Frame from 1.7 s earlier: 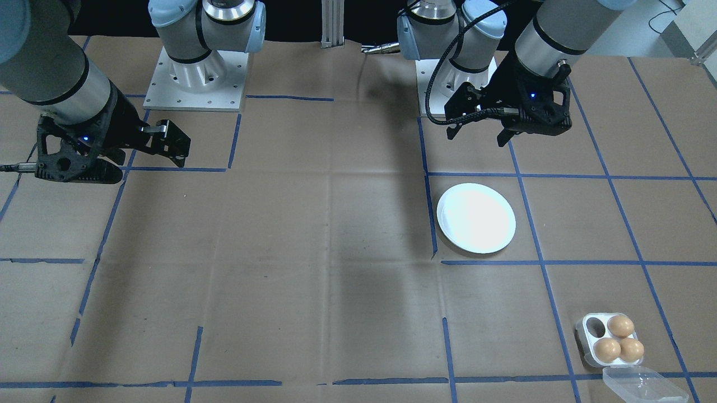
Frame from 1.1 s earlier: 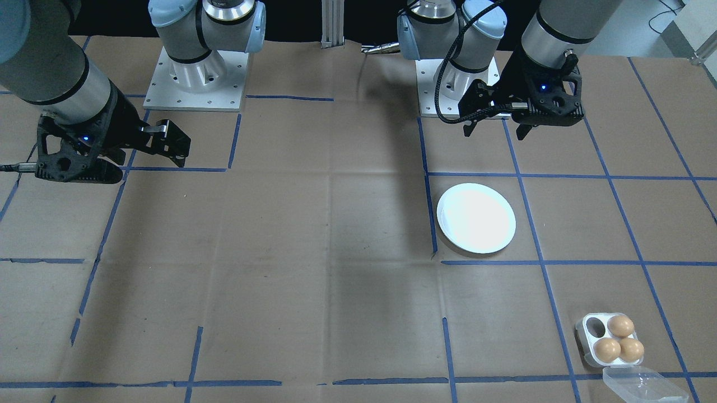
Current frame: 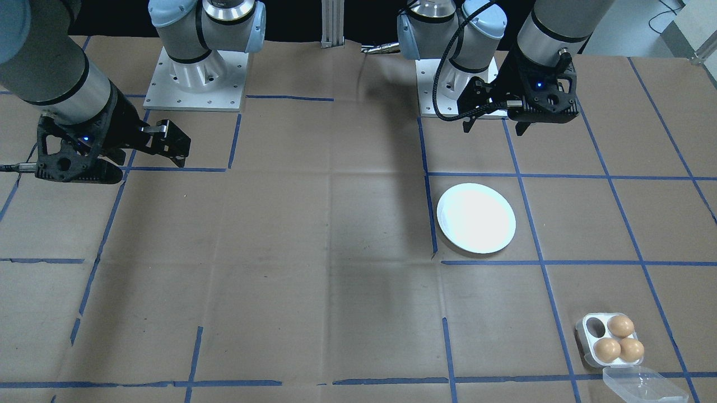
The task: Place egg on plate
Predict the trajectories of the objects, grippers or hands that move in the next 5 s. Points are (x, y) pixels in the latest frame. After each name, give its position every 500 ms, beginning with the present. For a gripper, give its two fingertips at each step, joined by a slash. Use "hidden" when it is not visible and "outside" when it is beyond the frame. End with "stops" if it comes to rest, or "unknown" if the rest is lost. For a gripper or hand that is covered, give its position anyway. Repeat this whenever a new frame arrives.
robot's left gripper: (517, 132)/(468, 129) (543, 145)/(495, 146) (596, 208)/(548, 212) (629, 274)/(584, 276) (648, 309)/(605, 310) (654, 320)/(613, 321) (648, 332)/(609, 332) (642, 326)/(607, 327) (638, 326)/(605, 326) (625, 326)/(611, 326) (621, 324)/(621, 324)

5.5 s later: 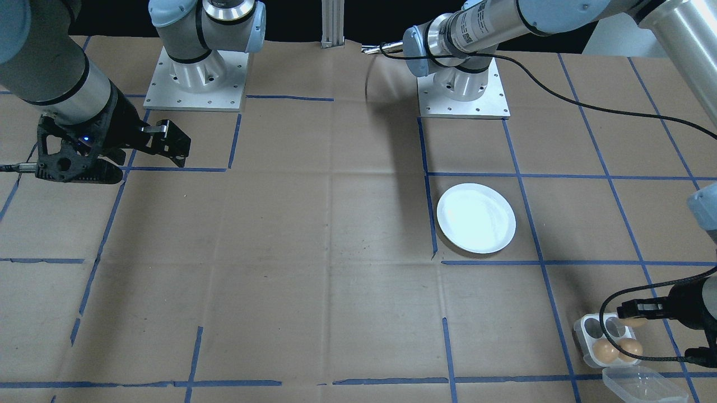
brown egg: (633, 317) (574, 275) (515, 233) (492, 227) (484, 234) (480, 238) (478, 240) stops
robot's left gripper: (626, 308)/(626, 308) (559, 265)/(559, 265) (503, 220)/(497, 221) (510, 218)/(480, 224) (529, 228)/(497, 233) (588, 263)/(551, 261) (636, 306)/(596, 283) (660, 349)/(624, 312) (666, 376)/(636, 335) (650, 379)/(626, 338) (646, 373)/(627, 340)

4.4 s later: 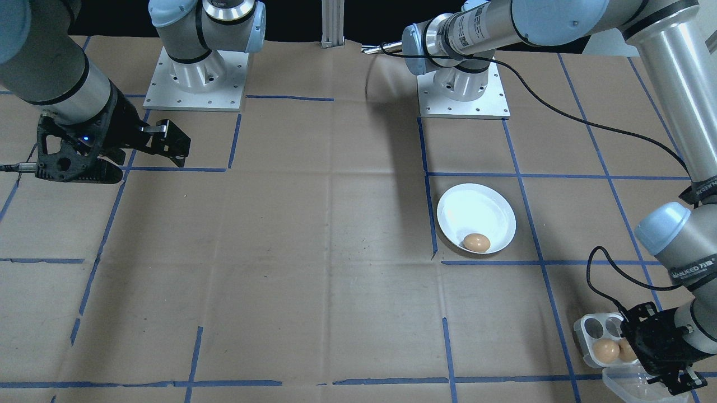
brown egg: (631, 349) (631, 350) (631, 350) (631, 350) (631, 351) (631, 352) (632, 352) (629, 342) (624, 326) (572, 275) (527, 237)
robot's left gripper: (652, 379)/(627, 338) (646, 373)/(626, 340) (646, 372)/(626, 339) (644, 372)/(624, 337) (638, 375)/(618, 340) (639, 374)/(619, 340) (633, 364)/(624, 350) (632, 356)/(632, 356) (625, 327)/(625, 327) (579, 269)/(579, 269) (526, 238)/(522, 235)

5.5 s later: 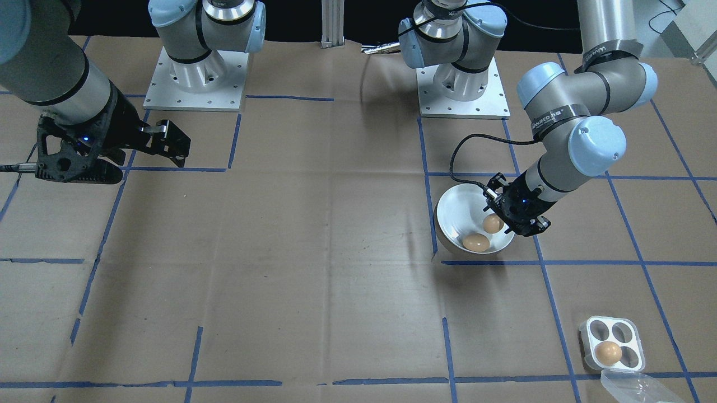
brown egg: (608, 353) (608, 353) (608, 353) (608, 353) (608, 353) (608, 353) (608, 353) (608, 353) (610, 353) (608, 347) (591, 309)
robot's left gripper: (514, 234)/(485, 205) (527, 240)/(497, 211) (576, 277)/(540, 247) (612, 318)/(571, 293) (627, 338)/(582, 325) (636, 346)/(592, 336) (639, 357)/(597, 348) (629, 358)/(595, 351) (614, 356)/(604, 354) (611, 354)/(611, 354) (608, 323)/(608, 323)

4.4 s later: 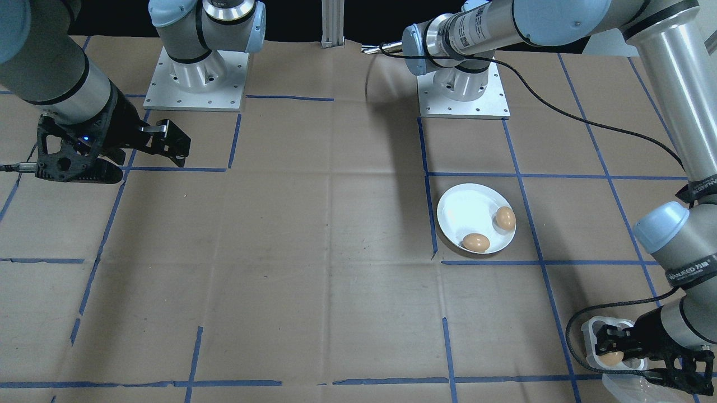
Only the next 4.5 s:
brown egg: (612, 354) (594, 316) (577, 278) (551, 242) (478, 216) (481, 220) (483, 223) stops
robot's left gripper: (610, 354)/(610, 354) (613, 335)/(613, 335) (568, 257)/(568, 257) (520, 218)/(513, 216) (510, 213)/(475, 203) (501, 209)/(464, 197) (500, 186)/(460, 171) (503, 144)/(461, 129) (515, 105)/(468, 98) (511, 85)/(462, 82)

